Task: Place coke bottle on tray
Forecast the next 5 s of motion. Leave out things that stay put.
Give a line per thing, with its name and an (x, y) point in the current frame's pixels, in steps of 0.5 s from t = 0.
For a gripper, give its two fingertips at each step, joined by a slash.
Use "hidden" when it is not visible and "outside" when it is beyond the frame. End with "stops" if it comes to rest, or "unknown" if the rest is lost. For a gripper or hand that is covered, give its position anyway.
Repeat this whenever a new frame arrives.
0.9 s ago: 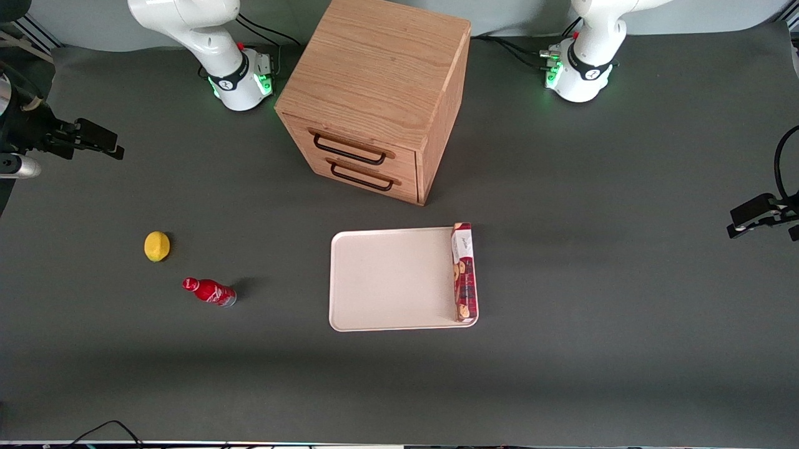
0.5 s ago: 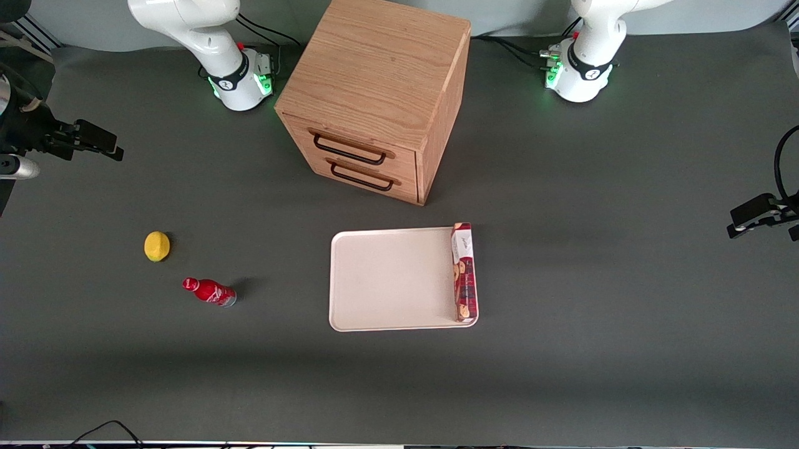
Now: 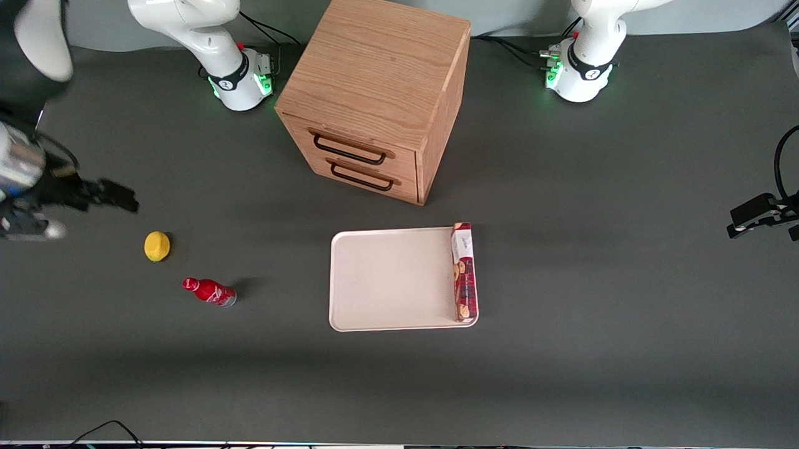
red coke bottle: (211, 292) (211, 292) (211, 292) (211, 292) (202, 257) (284, 246) (333, 266) (346, 273) stops
gripper: (94, 210)/(139, 212) (167, 280)/(204, 281) (181, 286)/(207, 287) (189, 287)/(201, 287) (158, 251)/(173, 250) (263, 225)/(277, 228) (321, 259)/(333, 263) (330, 263)/(342, 268) (298, 262)/(335, 276) (146, 170)/(199, 178) (76, 147)/(123, 152)

